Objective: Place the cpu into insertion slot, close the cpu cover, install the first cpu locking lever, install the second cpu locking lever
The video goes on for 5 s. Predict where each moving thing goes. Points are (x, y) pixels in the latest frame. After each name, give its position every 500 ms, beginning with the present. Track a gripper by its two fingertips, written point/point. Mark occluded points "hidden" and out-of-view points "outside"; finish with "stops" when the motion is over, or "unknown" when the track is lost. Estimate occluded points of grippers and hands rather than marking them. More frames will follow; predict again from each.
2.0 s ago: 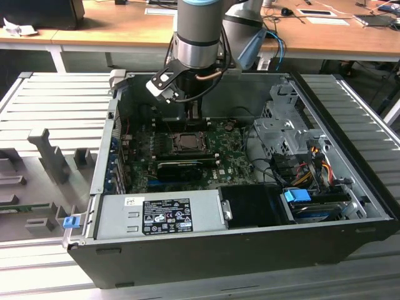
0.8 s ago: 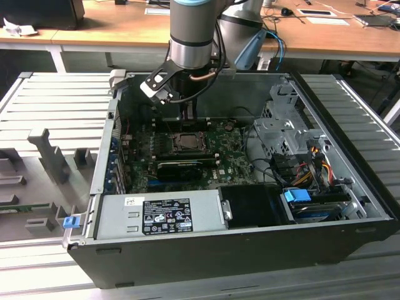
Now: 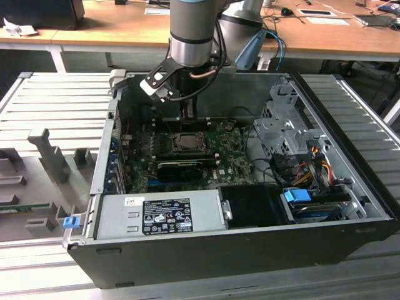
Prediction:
gripper: (186, 130)/(186, 130) (186, 129)/(186, 129) (186, 127)/(186, 127) (186, 125)/(186, 125) (186, 123)/(186, 123) (186, 121)/(186, 120) stops

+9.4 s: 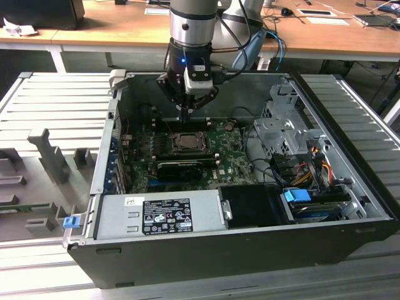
gripper: (185, 121)/(185, 121) (185, 121)/(185, 121) (186, 122)/(185, 122) (186, 122)/(185, 122) (186, 123)/(186, 123) (186, 123)/(186, 123) (185, 122)/(185, 122) (185, 124)/(185, 124) (179, 124)/(178, 124) (168, 125)/(168, 125) (157, 126)/(157, 127)

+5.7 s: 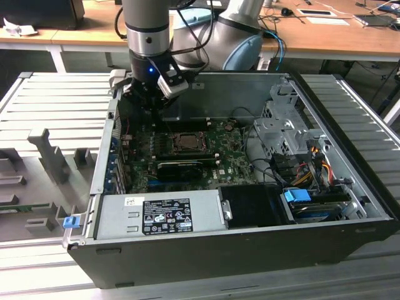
metal cpu locking lever: (166, 123) (167, 123) (171, 123) (179, 125) (183, 127) (184, 127) (185, 127) (185, 128) (186, 129) (186, 131) (187, 132)
gripper: (156, 122)/(155, 122) (156, 120)/(156, 120) (163, 119)/(163, 119) (171, 119)/(171, 119) (180, 119)/(180, 119) (183, 121)/(183, 121) (185, 123)/(185, 123) (187, 124)/(186, 124) (191, 125)/(191, 125) (194, 127)/(193, 127) (194, 130)/(194, 130)

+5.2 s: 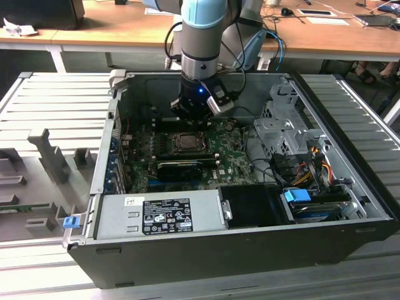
gripper: (194, 131)/(194, 131) (194, 132)/(194, 132) (194, 128)/(194, 128) (194, 124)/(194, 124) (195, 126)/(195, 126) (195, 126)/(195, 126) (195, 128)/(195, 128) (196, 130)/(195, 130) (196, 125)/(196, 125) (197, 118)/(197, 118) (198, 121)/(197, 121)

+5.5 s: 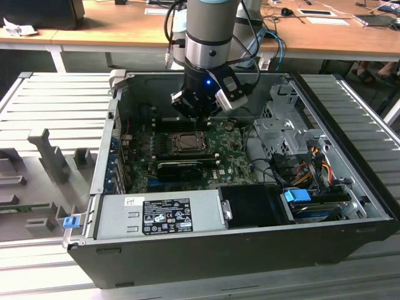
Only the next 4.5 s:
gripper: (199, 127)/(198, 127) (198, 134)/(198, 134) (198, 139)/(198, 139) (198, 143)/(198, 143) (196, 145)/(195, 145) (185, 146)/(185, 146) (180, 150)/(180, 151) (178, 152)/(178, 152) (177, 151)/(176, 152) (174, 151)/(174, 151)

